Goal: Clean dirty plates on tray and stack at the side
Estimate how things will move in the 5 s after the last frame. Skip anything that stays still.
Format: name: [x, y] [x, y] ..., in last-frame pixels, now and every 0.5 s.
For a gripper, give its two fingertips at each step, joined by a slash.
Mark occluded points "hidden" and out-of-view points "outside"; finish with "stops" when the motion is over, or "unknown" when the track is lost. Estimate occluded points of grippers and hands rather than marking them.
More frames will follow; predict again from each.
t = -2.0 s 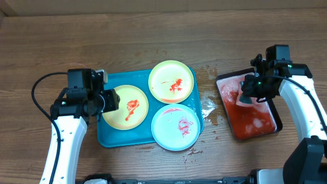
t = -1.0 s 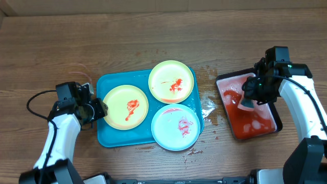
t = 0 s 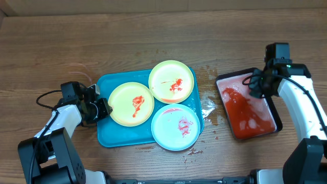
pink and teal sponge: [256, 93] hidden [274, 73] [277, 71] [278, 71] hidden [175, 94] [143, 105] [136, 107] stops
robot's left gripper: [111, 110]/[111, 110] [113, 112]/[113, 112] [113, 112]/[113, 112] [113, 112]/[113, 112] [113, 112]/[113, 112] [113, 113]/[113, 112] [112, 113]/[112, 113] [105, 113]/[105, 113] [110, 111]/[111, 111] [114, 112]/[114, 112] [114, 112]/[114, 112]
robot's right gripper: [258, 87]/[259, 87] [258, 75]/[258, 75] [270, 79]/[270, 79] [274, 77]/[274, 77] [274, 77]/[274, 77] [250, 82]/[250, 83] [184, 91]/[184, 91] [146, 102]/[146, 102] [130, 105]/[130, 105] [144, 104]/[144, 104] [136, 109]/[137, 109]

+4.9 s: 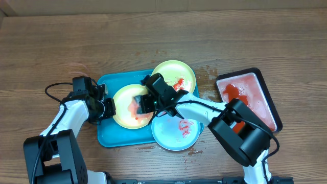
pink and teal sponge: [138, 107] [132, 113] [136, 104] [143, 105] [134, 110] [126, 108] [141, 101] [141, 98] [126, 114] [142, 102] [143, 109]
robot's right gripper: [140, 105]/[140, 105] [132, 119]/[132, 119] [139, 101]/[139, 101] [152, 98]/[152, 98] [136, 118]/[136, 118] [129, 105]/[129, 105] [144, 95]/[144, 95] [141, 96]/[141, 96] [128, 115]/[128, 115] [147, 96]/[148, 96] [150, 104]/[150, 104]

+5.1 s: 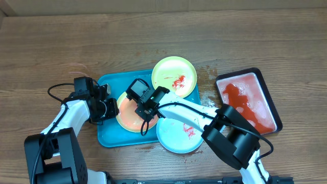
yellow plate: [138, 110] [138, 110] [138, 109] [139, 108] [140, 107] [136, 96] [143, 85] [174, 75] [209, 73] [229, 76] [239, 77]
pink and teal sponge: [143, 112] [138, 114] [152, 83] [191, 77] [231, 73] [245, 72] [246, 71] [262, 64] [288, 53] [305, 52] [308, 55]
robot's left gripper: [118, 112]/[118, 112] [118, 112]/[118, 112] [118, 110]/[118, 110] [118, 110]/[120, 110] [119, 111]/[119, 110] [113, 97]/[114, 97] [117, 89]/[117, 89] [151, 74]/[151, 74] [189, 63]/[189, 63] [216, 70]/[217, 70] [232, 65]/[232, 65]
robot's right gripper: [147, 110]/[147, 109] [140, 113]/[141, 113] [151, 76]/[151, 76] [194, 71]/[194, 71] [237, 70]/[237, 70] [251, 68]/[251, 68] [251, 66]/[251, 66] [268, 64]/[268, 64] [298, 44]/[298, 44] [317, 53]/[317, 53] [319, 56]/[319, 56]

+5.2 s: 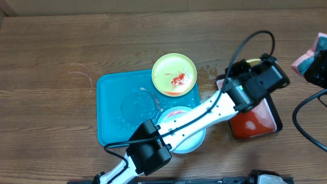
yellow plate: [243, 77] [240, 73] [242, 75] [243, 75] [243, 75] [243, 75] [240, 77] [233, 82] [190, 58] [147, 34] [122, 47]
pink and teal sponge: [310, 56] [310, 56] [310, 56] [312, 60] [315, 66] hidden hidden hidden hidden hidden hidden
robot's left gripper: [239, 64]/[239, 64] [234, 57]/[234, 58] [238, 60]/[238, 60] [238, 61]/[238, 61] [238, 61]/[238, 61] [238, 61]/[238, 61] [238, 61]/[238, 61] [223, 67]/[223, 67] [197, 35]/[197, 35] [120, 33]/[120, 33] [85, 51]/[86, 51]
robot's right gripper: [320, 55]/[320, 55] [320, 54]/[320, 54] [320, 54]/[320, 54] [320, 54]/[320, 54] [325, 57]/[325, 57] outside outside outside outside outside outside

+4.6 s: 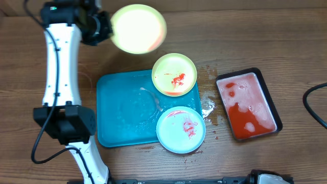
yellow plate: [138, 29] [118, 51] [93, 70] [69, 85] [66, 95] [68, 96] [70, 98] stops
pink and teal sponge: hidden hidden hidden [315, 69] [313, 68] [312, 67] [311, 67] [311, 67] [311, 66] [311, 62] [310, 61]
robot's left gripper: [110, 34]/[110, 34] [87, 59]/[88, 59] [71, 76]/[71, 76] [49, 111]/[49, 111] [57, 115]/[57, 115] [41, 106]/[50, 92] [99, 73]/[121, 67] [164, 78]/[167, 78] [164, 79]/[182, 87] [158, 66]/[172, 73] [153, 61]/[168, 67]
robot's right gripper: outside outside outside outside outside outside outside outside outside [324, 60]/[324, 60] [322, 59]/[322, 59]

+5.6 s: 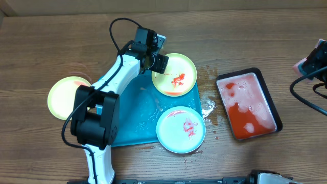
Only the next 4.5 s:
yellow plate: [174, 75] [178, 76] [178, 75] [172, 76] [159, 84] [152, 93] [149, 96] [149, 96] [150, 93] [152, 91]
pink and teal sponge: [309, 60] [309, 59] [308, 59] [306, 58] [300, 56] [296, 55] [295, 55] [294, 55] [279, 56] [243, 64]
robot's left gripper: [151, 59]/[167, 64] [160, 63]/[163, 64] [161, 65]/[161, 65] [150, 69]/[150, 69] [136, 82]/[136, 82] [122, 103]/[131, 102] [128, 86]/[136, 86] [125, 90]/[131, 90] [130, 90]/[130, 90] [130, 91]/[130, 91]
robot's right gripper: [320, 59]/[320, 59] [319, 58]/[319, 59] [318, 58]/[318, 58] [316, 57]/[316, 57] [307, 54]/[308, 54] [303, 53]/[303, 53] [303, 53]/[303, 53] [303, 53]/[303, 53] [297, 53]/[297, 53] [243, 63]/[243, 63]

